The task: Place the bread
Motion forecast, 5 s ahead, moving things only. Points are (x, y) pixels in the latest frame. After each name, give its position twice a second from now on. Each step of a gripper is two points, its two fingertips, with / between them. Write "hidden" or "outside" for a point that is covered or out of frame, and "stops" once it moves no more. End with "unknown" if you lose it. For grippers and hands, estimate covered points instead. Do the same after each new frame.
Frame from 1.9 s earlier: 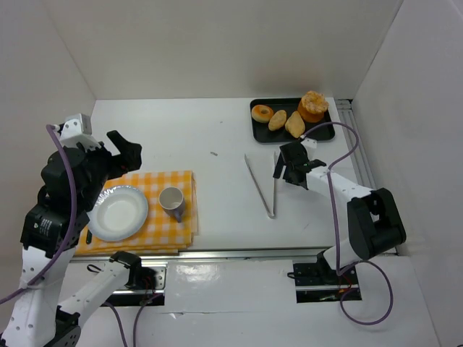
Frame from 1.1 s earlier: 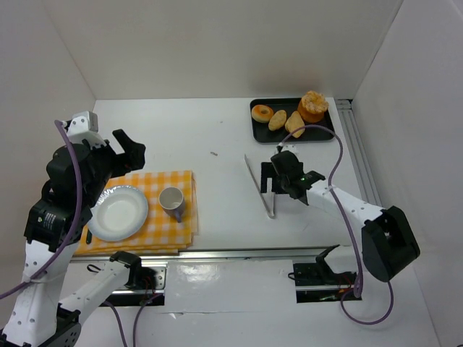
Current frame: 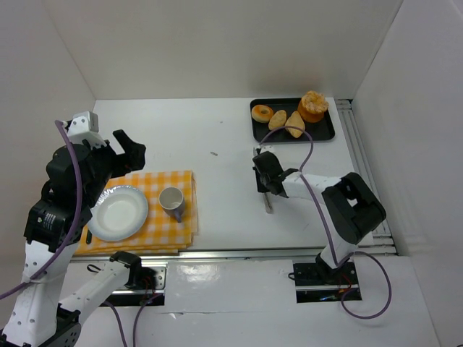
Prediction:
metal tongs: (262, 181) (261, 127) (268, 126) (263, 126) (262, 125) (262, 121) (262, 117) (248, 108) (153, 173) (144, 206) (147, 193)
round bagel: (262, 114) (262, 114) (262, 114) hidden hidden hidden (261, 111) (241, 94) (124, 166) (117, 205) (120, 216)
robot's left gripper: (115, 151)/(143, 145) (114, 151)/(142, 146) (111, 151)/(140, 146) (110, 151)/(139, 146) (109, 151)/(138, 145) (109, 151)/(138, 145) (108, 151)/(137, 145) (107, 151)/(137, 145) (85, 146)/(115, 135) stops
robot's right gripper: (261, 185)/(263, 185) (260, 134)/(263, 134) (265, 133)/(275, 134) (254, 126)/(265, 125) (257, 133)/(269, 132) (257, 126)/(268, 125) (260, 125)/(264, 124) (249, 110)/(253, 110) (156, 174)/(160, 171) (146, 211)/(149, 207) (150, 204)/(159, 193)

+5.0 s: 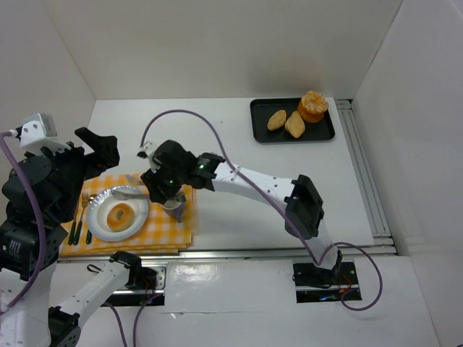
metal tongs: (148, 192) (282, 131) (330, 120) (326, 116) (324, 117) (333, 101) (246, 131) (165, 171) (154, 191) (156, 181) (187, 152)
large orange muffin-shaped bread: (313, 107) (313, 107) (313, 107) (313, 107) (313, 107) (316, 87) (217, 125) (124, 179) (112, 205) (113, 205) (110, 198)
robot's right gripper: (152, 199)/(162, 189) (278, 115)/(292, 117) (328, 123)/(339, 131) (326, 118)/(335, 126) (323, 120)/(329, 127) (330, 108)/(331, 110) (263, 101)/(265, 102) (169, 175)/(171, 175) (159, 195)/(160, 194) (154, 189)/(163, 186) (178, 160)/(190, 155)

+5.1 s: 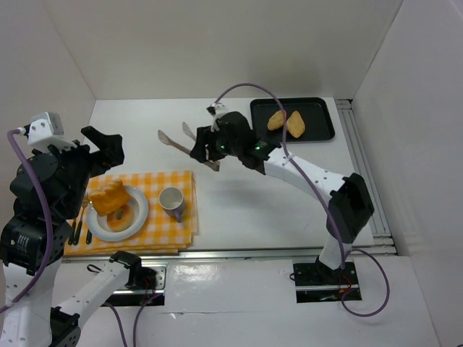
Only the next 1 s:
metal tongs: (191, 148) (229, 175) (228, 185)
robot's right gripper: (191, 154)/(205, 150) (226, 183)/(242, 180) (237, 157)/(261, 156)

